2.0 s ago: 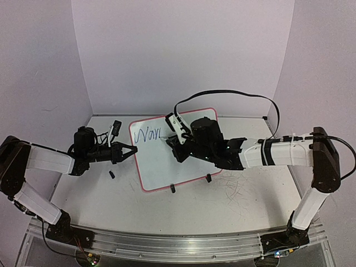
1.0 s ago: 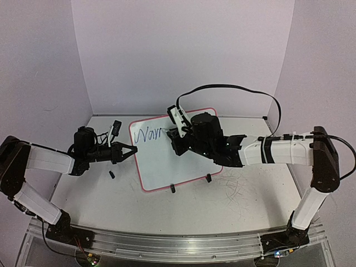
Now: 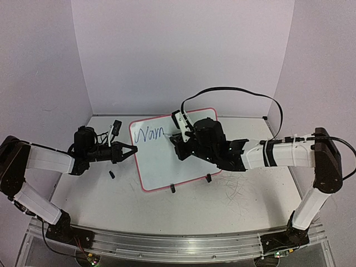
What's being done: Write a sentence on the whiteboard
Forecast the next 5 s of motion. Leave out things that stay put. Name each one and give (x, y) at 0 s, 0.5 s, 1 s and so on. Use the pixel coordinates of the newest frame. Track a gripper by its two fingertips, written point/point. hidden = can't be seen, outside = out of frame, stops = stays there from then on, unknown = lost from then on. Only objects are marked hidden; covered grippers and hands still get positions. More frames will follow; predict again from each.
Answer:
whiteboard marker: (171, 137) (171, 134) (171, 132) (172, 133) (174, 137) (175, 133) (176, 128) (176, 127) (176, 131) (177, 135) (180, 137)
right gripper: (170, 139)/(172, 135) (170, 136)/(172, 133) (170, 133)/(172, 130) (171, 135)/(173, 131) (172, 139)/(174, 136) (174, 135)/(176, 132) (175, 130)/(177, 127) (174, 129)/(176, 125) (174, 132)/(176, 129) (175, 137)/(178, 134) (178, 139)/(181, 136)

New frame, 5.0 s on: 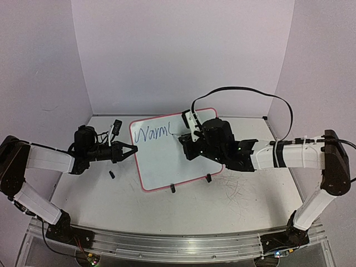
whiteboard marker: (180, 137) (176, 130) (175, 129) (181, 131) (182, 128) (181, 125) (181, 125) (180, 127) (180, 132) (179, 137) (180, 133)
right gripper: (179, 139)/(181, 136) (174, 132)/(176, 128) (173, 130)/(175, 127) (180, 132)/(182, 128) (181, 130)/(183, 126) (180, 126)/(182, 123) (179, 126)/(181, 123) (179, 129)/(181, 126) (178, 134)/(181, 130) (178, 138)/(180, 135) (179, 135)/(181, 132)

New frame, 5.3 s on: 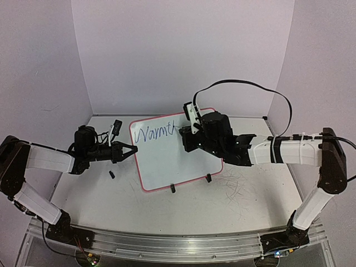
whiteboard marker: (180, 130) (182, 129) (183, 130) (184, 132) (185, 135) (199, 122) (216, 113) (215, 119) (206, 124) (200, 126) (197, 125)
right gripper: (179, 131)/(181, 128) (180, 130)/(183, 127) (181, 131)/(184, 128) (182, 134)/(184, 131) (183, 137)/(185, 133) (198, 124)/(200, 120) (214, 115)/(217, 111) (213, 120)/(216, 117) (205, 126)/(207, 123) (199, 127)/(202, 124) (196, 126)/(198, 123)

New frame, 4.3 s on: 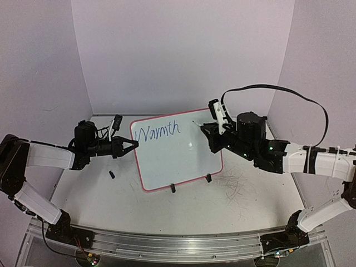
whiteboard marker: (202, 126) (199, 125) (196, 124) (195, 123) (195, 123) (196, 123) (196, 125) (195, 127) (194, 129) (193, 132) (198, 126)
right gripper: (201, 128)/(203, 125) (198, 127)/(200, 123) (195, 125)/(197, 122) (193, 125)/(195, 121) (194, 124)/(196, 121) (194, 124)/(196, 121) (194, 126)/(197, 122) (194, 128)/(196, 124) (193, 131)/(195, 127) (192, 134)/(194, 130) (197, 128)/(199, 125)

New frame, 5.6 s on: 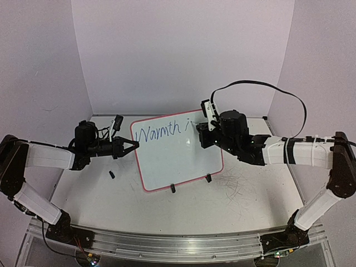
whiteboard marker: (197, 126) (197, 127) (198, 132) (198, 131) (199, 127) (199, 125) (195, 128) (185, 136) (174, 143) (155, 152) (152, 155)
right gripper: (196, 127)/(199, 124) (196, 129)/(199, 126) (197, 133)/(199, 130) (196, 133)/(199, 130) (197, 128)/(199, 125) (198, 126)/(200, 123) (194, 129)/(197, 126) (184, 137)/(186, 134) (173, 145)/(176, 141) (154, 154)/(156, 150) (150, 157)/(152, 154)

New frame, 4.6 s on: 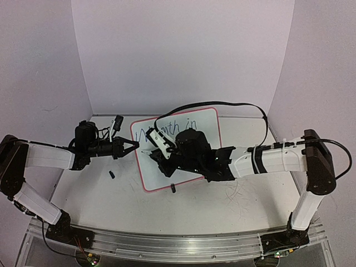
whiteboard marker: (151, 154) (152, 156) (152, 155) (152, 155) (152, 157) (153, 159) (154, 165) (155, 166) (156, 163) (155, 158) (156, 156)
right gripper: (150, 156)/(152, 152) (150, 157)/(152, 154) (151, 157)/(153, 154) (151, 157)/(153, 154) (151, 159)/(154, 155) (152, 161)/(154, 158) (153, 167)/(155, 163) (153, 167)/(156, 164) (154, 165)/(156, 161) (153, 160)/(156, 156) (155, 157)/(157, 154)

